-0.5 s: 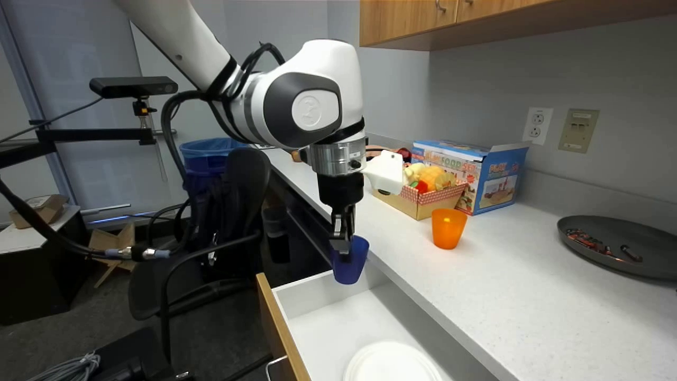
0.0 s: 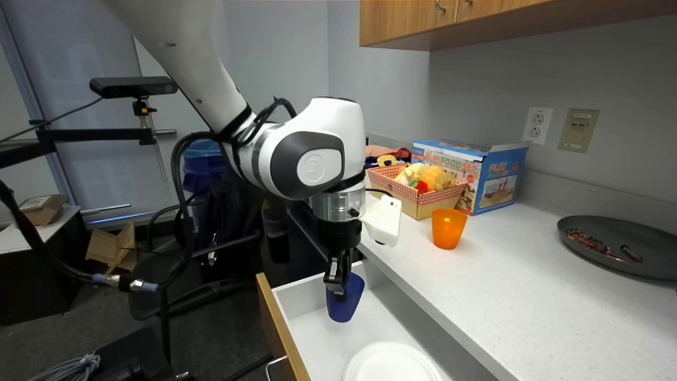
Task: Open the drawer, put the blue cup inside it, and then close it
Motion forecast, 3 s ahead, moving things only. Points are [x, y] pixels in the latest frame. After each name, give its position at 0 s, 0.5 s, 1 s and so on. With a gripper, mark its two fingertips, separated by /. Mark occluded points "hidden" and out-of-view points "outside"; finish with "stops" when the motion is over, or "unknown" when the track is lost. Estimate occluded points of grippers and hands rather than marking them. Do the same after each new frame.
blue plastic cup: [344, 297] [348, 309] [351, 316] stops
gripper: [342, 298]/[341, 299] [348, 311]/[348, 313] [357, 303]/[352, 316] [362, 290]/[351, 319] [350, 277]/[338, 306] [310, 261]/[301, 291] [262, 267]/[256, 298]

